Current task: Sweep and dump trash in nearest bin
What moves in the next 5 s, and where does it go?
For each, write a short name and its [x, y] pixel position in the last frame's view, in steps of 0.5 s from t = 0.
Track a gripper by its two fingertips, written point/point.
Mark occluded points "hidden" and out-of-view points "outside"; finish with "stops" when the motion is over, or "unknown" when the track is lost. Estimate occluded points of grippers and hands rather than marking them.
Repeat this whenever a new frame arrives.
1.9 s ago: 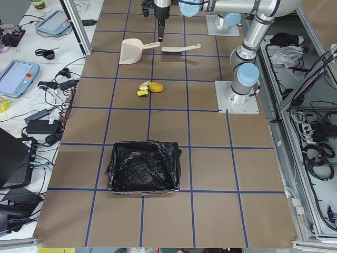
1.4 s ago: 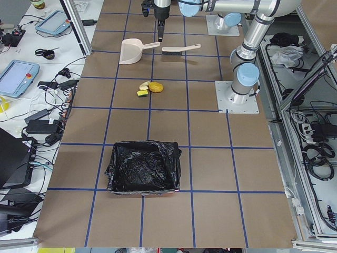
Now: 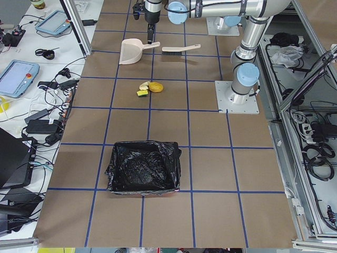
beige dustpan: [134, 51] [134, 51] [134, 51] [134, 51] [134, 51] [134, 51] [134, 51] [133, 49] [131, 46] [123, 53] [115, 60]
robot's left gripper: [150, 44]/[151, 34] [149, 42]/[151, 32] [150, 41]/[152, 31] [149, 41]/[152, 32] [150, 45]/[153, 36] [152, 49]/[156, 40] [154, 50]/[157, 43] [155, 49]/[156, 45] [151, 44]/[153, 41] [139, 45]/[141, 42] [130, 50]/[133, 47]
robot's right gripper: outside [174, 5]/outside [192, 32]/[191, 24] [198, 49]/[197, 41] [197, 51]/[196, 44] [196, 51]/[196, 45] [196, 50]/[196, 47] stops

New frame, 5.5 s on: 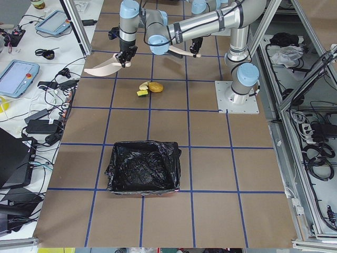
beige dustpan: [107, 67] [116, 90] [126, 101] [138, 104] [148, 107] [145, 107] [142, 106] [140, 106] [140, 107] [142, 108] [144, 109]
beige hand brush with black bristles: [180, 52] hidden hidden hidden [177, 80] [174, 80] [171, 80] [168, 80] [168, 81] [169, 83] [169, 84]
robot's left gripper: [124, 67]/[128, 64] [130, 94]/[135, 91] [143, 115]/[149, 113] [146, 120]/[153, 119] [144, 126]/[150, 127] [141, 130]/[147, 130] [139, 127]/[145, 127] [138, 127]/[144, 127] [139, 130]/[145, 129] stops
robot's right gripper: [195, 58]/[197, 56] [194, 70]/[197, 68] [192, 76]/[195, 75] [190, 83]/[193, 82] [190, 86]/[192, 85] [188, 89]/[190, 87] [186, 87]/[188, 85] stops

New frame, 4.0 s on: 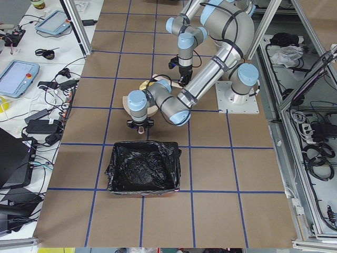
beige hand brush with black bristles: [168, 81] [169, 82] [169, 84] [170, 86] [169, 88] [166, 93] [163, 91] [160, 89] [156, 87] [154, 86] [153, 86]
pale curved croissant: [145, 85] hidden hidden hidden [144, 90] [144, 92] stops
robot's right gripper: [185, 90]/[187, 87] [185, 90]/[187, 87] [185, 89]/[187, 87] [185, 89]/[187, 87] [186, 90]/[188, 88] [186, 93]/[186, 90] [186, 89]/[185, 86] [186, 83]/[187, 80] [176, 81]/[178, 78] [167, 88]/[169, 86] [169, 91]/[171, 89]

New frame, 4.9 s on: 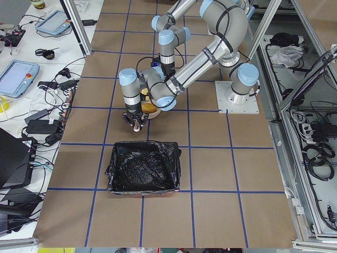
beige dustpan: [146, 109] [146, 109] [146, 109] [146, 109] [144, 105] [141, 105] [137, 106] [133, 105] [129, 112] [125, 119] [128, 137]
beige hand brush with black bristles: [153, 86] [154, 88] [154, 90] [155, 92] [157, 85] [162, 69] [168, 52] [171, 50] [173, 49] [175, 49] [176, 50]
yellow sponge: hidden hidden hidden [141, 109] [139, 105] [133, 104] [126, 103] [122, 103] [118, 110] [115, 118] [119, 136]
orange-brown oval bread roll: [148, 108] [148, 108] [147, 108] [147, 108] [146, 104] hidden hidden [132, 104] [131, 110] [129, 117] [133, 134]
pale curved croissant: [144, 93] [146, 98] [148, 103] [150, 108] [149, 105] [149, 104] [148, 103] [145, 101] [142, 107] [139, 113] [142, 129]
robot's left gripper: [135, 129]/[141, 129] [135, 129]/[141, 129] [135, 129]/[141, 129] [135, 128]/[141, 129] [135, 123]/[141, 124] [135, 123]/[141, 123] [135, 124]/[141, 124] [135, 123]/[141, 122] [136, 126]/[142, 125] [142, 137]/[148, 134] [155, 156]/[162, 152]
robot's right gripper: [169, 91]/[171, 88] [175, 92]/[175, 90] [177, 92]/[177, 90] [178, 88]/[178, 86] [177, 79]/[178, 77] [181, 63]/[181, 61] [186, 53]/[186, 50] [190, 50]/[190, 47] [192, 50]/[192, 48] stops

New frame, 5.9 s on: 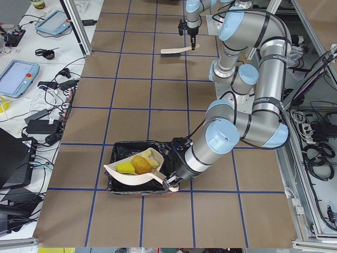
beige dustpan: [136, 169] [135, 171] [135, 173] [133, 166] [125, 132] [119, 99] [120, 74] [122, 52] [125, 51] [129, 50] [132, 49]
yellow sponge: [125, 168] hidden hidden hidden hidden [148, 178] stops
orange-brown oval bread roll: [141, 164] [136, 164] [132, 164] [128, 164] stops
robot's left gripper: [165, 188]/[171, 184] [160, 192]/[167, 190] [155, 188]/[163, 188] [153, 182]/[161, 183] [145, 147]/[154, 147] [138, 106]/[145, 104] [133, 70]/[138, 67] [141, 49]/[144, 45] [147, 44]/[149, 41] [150, 44]/[151, 40] [152, 44]/[152, 41]
robot's right gripper: [194, 50]/[194, 45] [192, 49]/[191, 43] [184, 34]/[183, 27] [176, 22]/[176, 15] [169, 5]/outside outside outside outside outside stops

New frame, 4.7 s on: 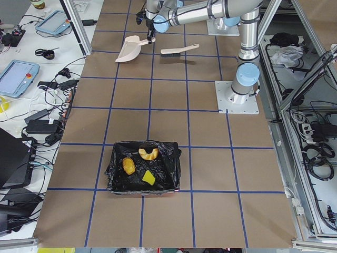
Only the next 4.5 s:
beige dustpan: [131, 49] [133, 48] [135, 48] [136, 48] stops
robot's left gripper: [150, 44]/[151, 41] [152, 43]/[153, 40] [154, 43]/[155, 40] [156, 43]/[157, 40] [158, 44]/[158, 41] [156, 43]/[157, 35] [147, 39]/[148, 30] [144, 44]/[145, 34] [152, 53]/[152, 42] [155, 52]/[155, 41]

